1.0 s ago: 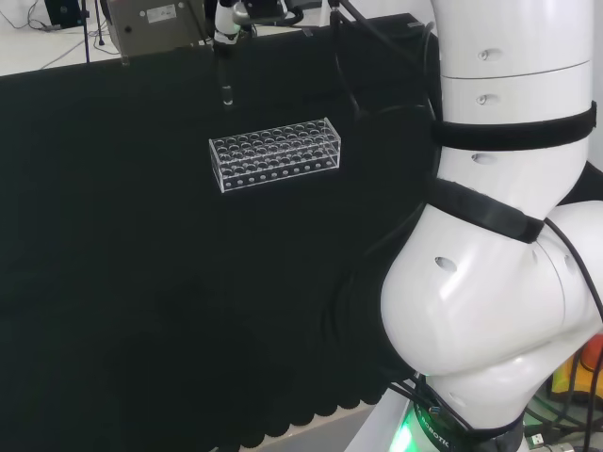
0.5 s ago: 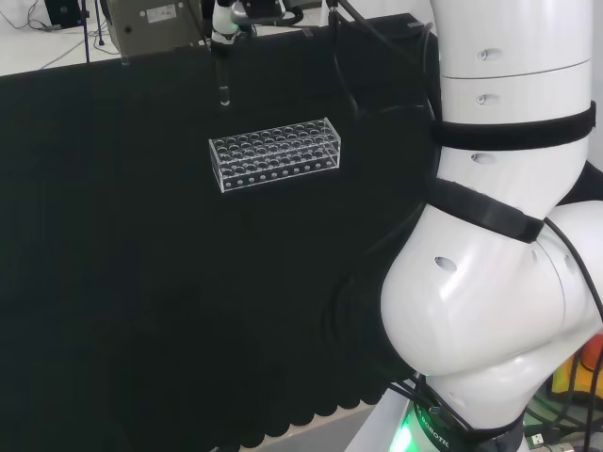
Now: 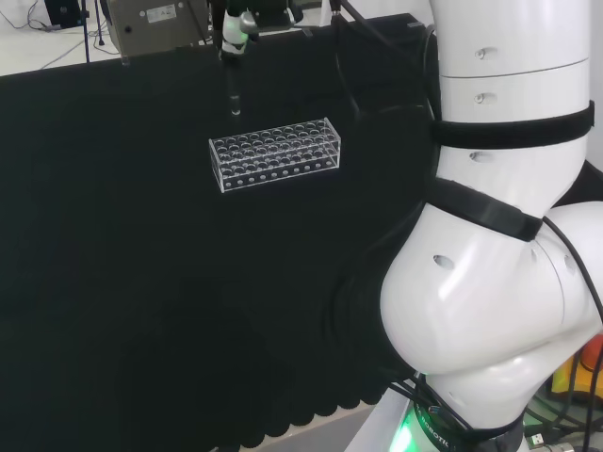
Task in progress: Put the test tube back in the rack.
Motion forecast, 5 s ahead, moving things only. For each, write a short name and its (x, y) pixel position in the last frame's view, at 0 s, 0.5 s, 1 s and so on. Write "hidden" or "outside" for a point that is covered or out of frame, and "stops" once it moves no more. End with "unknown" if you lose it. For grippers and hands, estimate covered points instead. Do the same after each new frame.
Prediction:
clear glass test tube: (233, 84) (238, 96) (235, 102) (232, 108) (229, 114) (230, 117) (231, 120) (232, 122) (233, 125) (235, 129) (235, 133)
robot's hand: (245, 50) (249, 63) (246, 69) (239, 78) (239, 80) (239, 83) (242, 91) (244, 91) (246, 92) (249, 96) (250, 103)

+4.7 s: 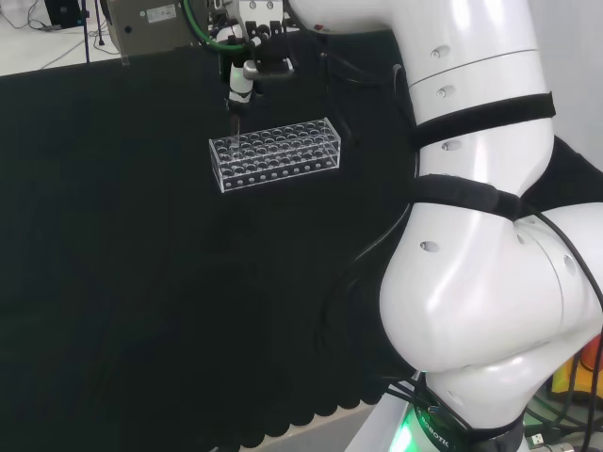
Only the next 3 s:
clear glass test tube: (236, 130) (234, 136) (233, 141) (233, 145) stops
robot's hand: (250, 99) (248, 107) (244, 112) (242, 122) (242, 125) (219, 112) (212, 96)

